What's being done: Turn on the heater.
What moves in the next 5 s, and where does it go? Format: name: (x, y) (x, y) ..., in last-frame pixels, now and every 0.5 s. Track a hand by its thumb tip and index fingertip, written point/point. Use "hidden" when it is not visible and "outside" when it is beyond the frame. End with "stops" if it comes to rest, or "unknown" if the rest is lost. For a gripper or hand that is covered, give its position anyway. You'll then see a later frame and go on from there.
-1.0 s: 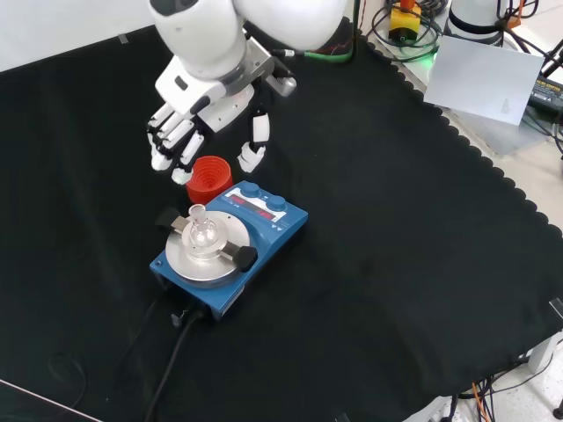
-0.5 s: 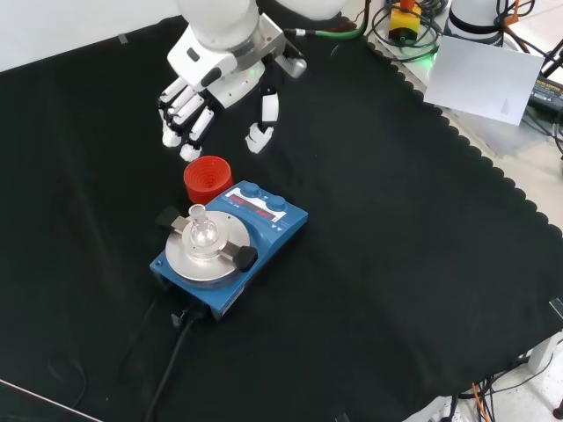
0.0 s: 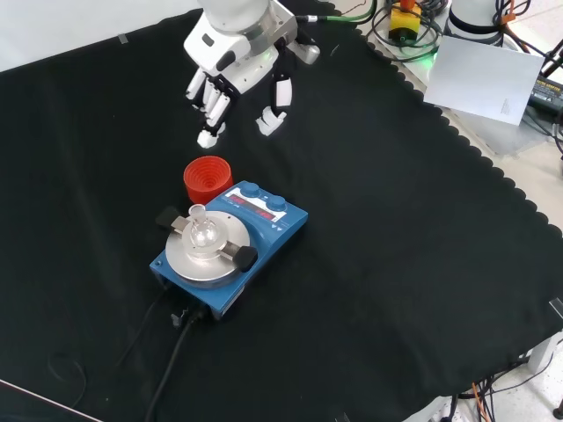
white five-fingered robot hand: (263, 130)/(205, 142) (274, 125)/(224, 142) (278, 126)/(237, 154) (282, 128)/(250, 165) (287, 129)/(261, 172) (294, 133)/(268, 178) (297, 142)/(272, 188) (294, 145)/(271, 193) (294, 144)/(272, 192) (295, 149)/(273, 196) (293, 154)/(270, 200)

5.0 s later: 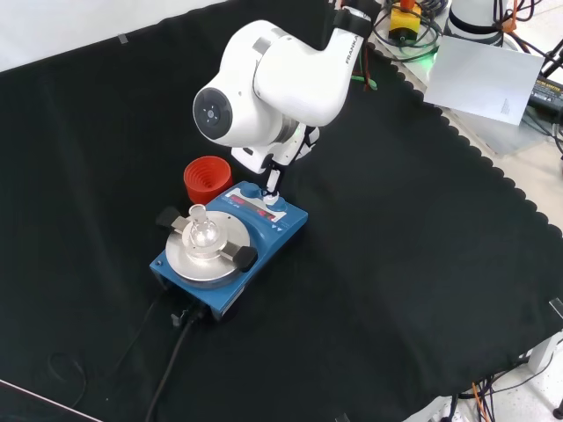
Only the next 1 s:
white five-fingered robot hand: (293, 154)/(270, 200) (294, 154)/(270, 200) (283, 130)/(258, 177)

